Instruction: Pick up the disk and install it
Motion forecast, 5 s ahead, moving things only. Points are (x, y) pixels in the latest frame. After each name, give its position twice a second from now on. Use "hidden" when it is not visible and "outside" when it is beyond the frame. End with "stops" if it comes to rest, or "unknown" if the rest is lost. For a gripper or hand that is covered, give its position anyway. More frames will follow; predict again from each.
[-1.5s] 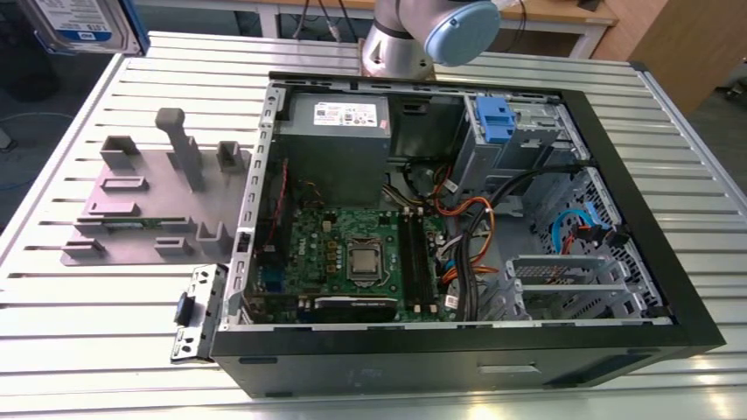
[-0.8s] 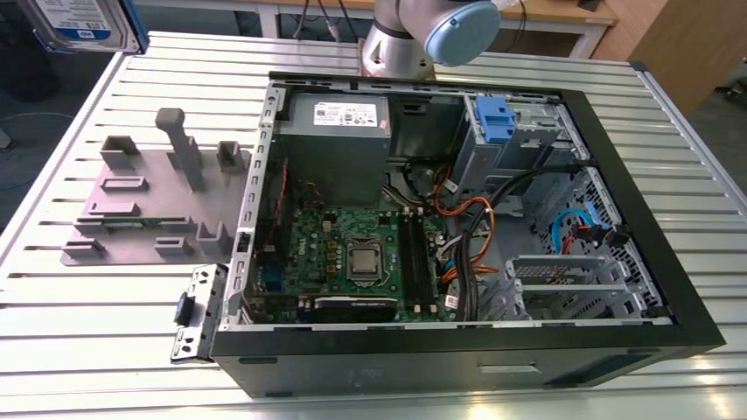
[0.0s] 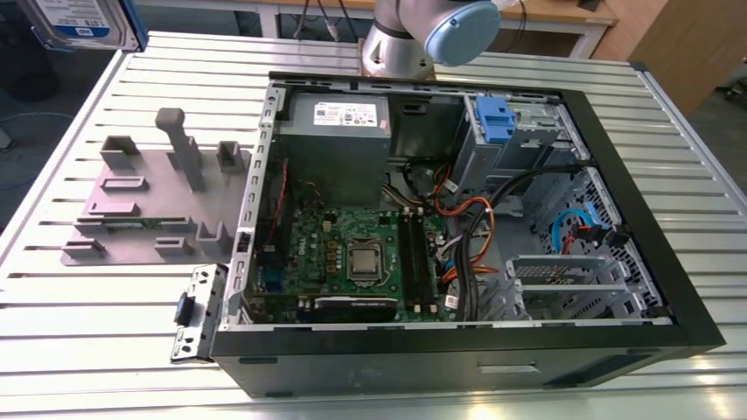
hard disk in blue caddy: (84, 23) (81, 25) (79, 25) (78, 24) (77, 22) (79, 22) (81, 22) (85, 22) (91, 22) (96, 22) (100, 22)

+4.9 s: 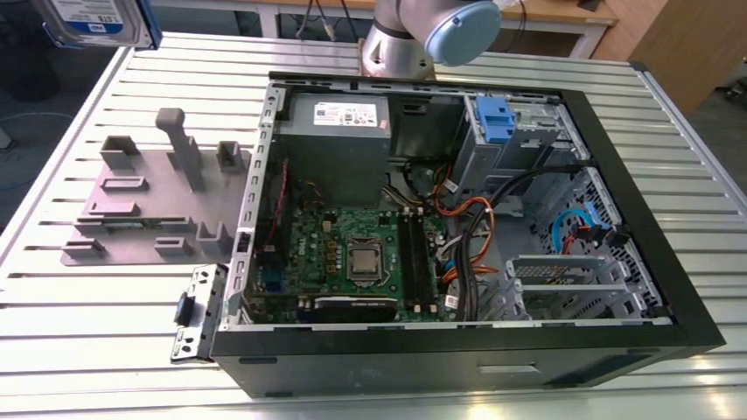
hard disk in blue caddy: (99, 22) (103, 22) (106, 23) (109, 23) (113, 23) (116, 23) (119, 23) (123, 23) (126, 23) (130, 23) (132, 23)

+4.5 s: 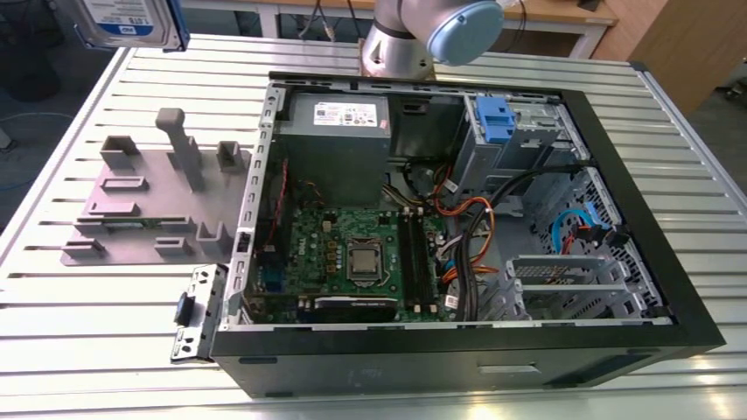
hard disk in blue caddy: (130, 23) (132, 23) (135, 23) (138, 23) (141, 23) (144, 23) (148, 23) (150, 23) (153, 23) stops

